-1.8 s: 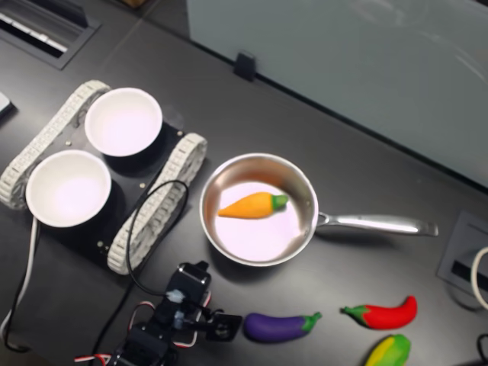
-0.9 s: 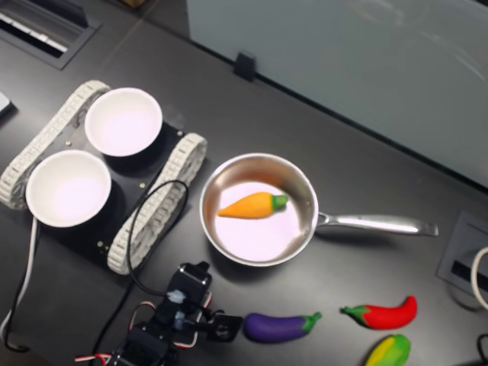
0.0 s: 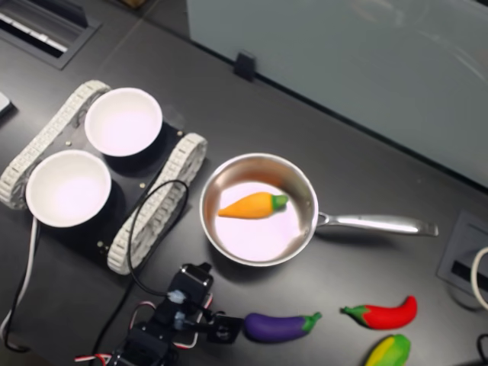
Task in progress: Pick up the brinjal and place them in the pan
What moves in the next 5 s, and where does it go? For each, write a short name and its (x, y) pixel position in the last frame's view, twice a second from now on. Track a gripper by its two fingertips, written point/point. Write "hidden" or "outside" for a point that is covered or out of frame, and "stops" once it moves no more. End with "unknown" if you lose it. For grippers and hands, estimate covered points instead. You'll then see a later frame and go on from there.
robot's right gripper: (207, 264)/(207, 266) (209, 269)/(208, 270) (210, 273)/(209, 275) (215, 273)/(214, 274) (224, 273)/(223, 274) (248, 267)/(246, 268) (281, 271)/(273, 276) (314, 280)/(287, 293) (314, 295)/(274, 313) (310, 304)/(265, 326) (309, 310)/(264, 333)

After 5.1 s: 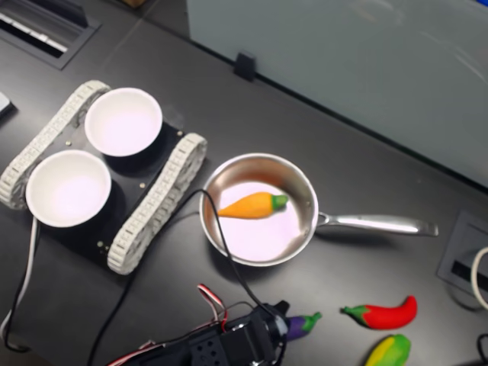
purple toy eggplant: (281, 328) (281, 328) (281, 328) (281, 328) (281, 328) (282, 329) (283, 330) (284, 333) (284, 336) (304, 326) (313, 313)
robot's right gripper: (307, 311)/(262, 335) (298, 312)/(256, 339) (297, 315)/(257, 342) (293, 312)/(255, 339) (289, 312)/(255, 338) (287, 321)/(258, 342) (286, 327)/(264, 342) (277, 332)/(266, 340) (277, 334)/(269, 339) (298, 313)/(290, 317) (317, 302)/(309, 305)

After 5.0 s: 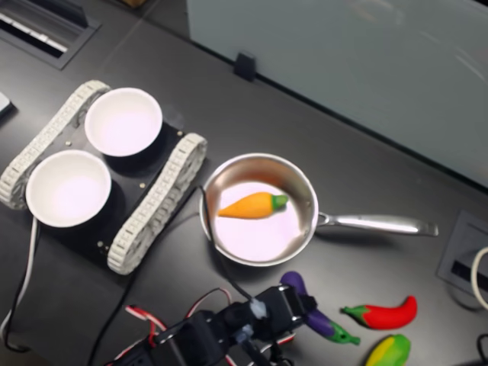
purple toy eggplant: (313, 313) (302, 280) (291, 251) (281, 230) (272, 215) (250, 192) (229, 196) (223, 207) stops
robot's right gripper: (317, 302)/(309, 305) (313, 273)/(306, 276) (287, 240)/(282, 243) (278, 217)/(272, 223) (266, 206)/(260, 214) (270, 185)/(250, 214) (271, 185)/(237, 231) (259, 200)/(247, 218) (247, 220)/(246, 221) (229, 230)/(229, 231) (213, 243)/(213, 244)

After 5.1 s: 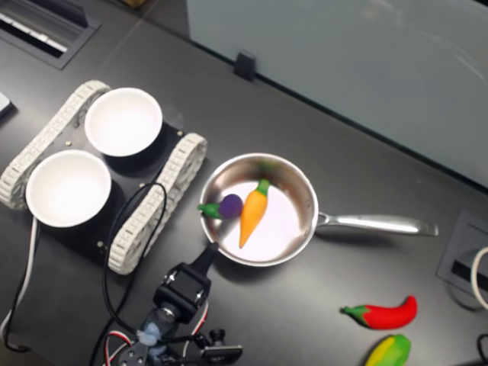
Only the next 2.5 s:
robot's right gripper: (211, 245)/(211, 246) (211, 251)/(210, 252) (212, 266)/(211, 267) (211, 274)/(210, 276) (211, 274)/(210, 275) unknown

